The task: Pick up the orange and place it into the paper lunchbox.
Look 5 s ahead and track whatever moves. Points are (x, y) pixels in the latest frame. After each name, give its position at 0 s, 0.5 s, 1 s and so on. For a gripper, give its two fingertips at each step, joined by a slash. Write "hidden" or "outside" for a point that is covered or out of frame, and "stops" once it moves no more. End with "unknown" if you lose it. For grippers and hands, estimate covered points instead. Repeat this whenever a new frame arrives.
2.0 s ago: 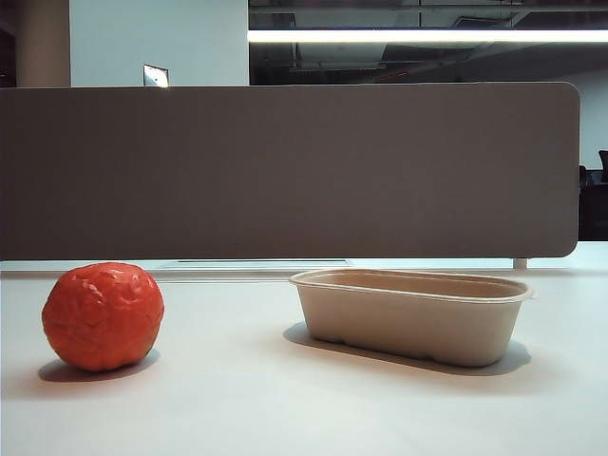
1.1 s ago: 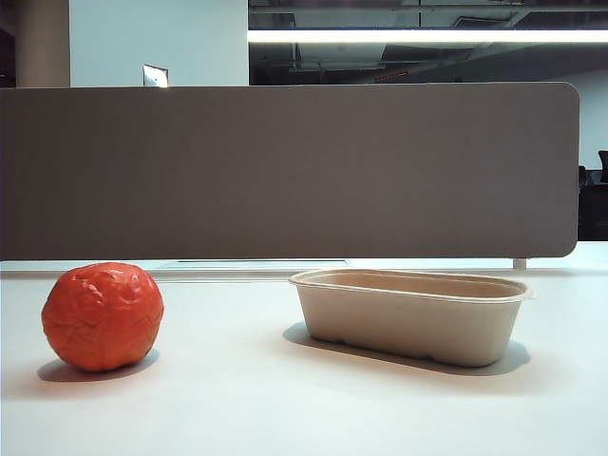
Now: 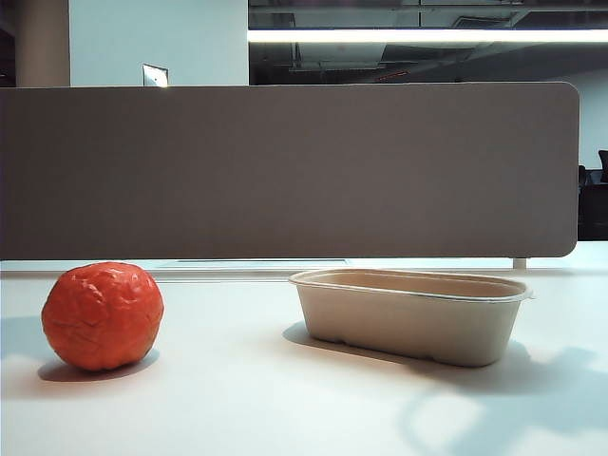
wrinkled orange: (103, 316) (103, 316) (103, 316) (103, 316) (103, 316) (223, 182) (305, 208) (381, 257) (422, 289) (427, 293) (427, 293)
robot's left gripper: outside (101, 41)/(109, 36) (95, 187)/(149, 165) (92, 243)/(147, 230) (100, 319)/(144, 321) (196, 211)/(238, 194) (337, 189)/(384, 166) (381, 250)/(434, 238) (362, 232)/(428, 214) (277, 163)/(280, 161) (162, 109)/(165, 108)
robot's right gripper: outside outside outside outside outside outside outside outside outside outside (509, 30)/(511, 31)

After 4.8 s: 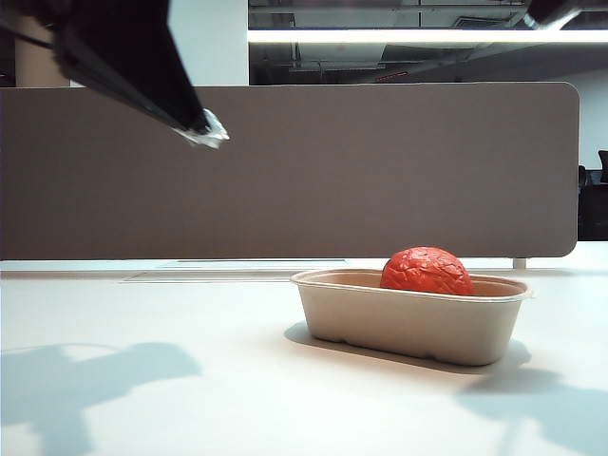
robot's left gripper: (212, 129)/(214, 127) (136, 94)/(139, 92) (38, 61)/(42, 60) outside outside outside stops
robot's right gripper: (539, 9)/(541, 11) (495, 59)/(497, 59) (500, 68)/(512, 71) (500, 68)/(512, 71) (500, 68)/(512, 71) (500, 68)/(512, 71) (534, 70)/(535, 70) outside outside outside outside

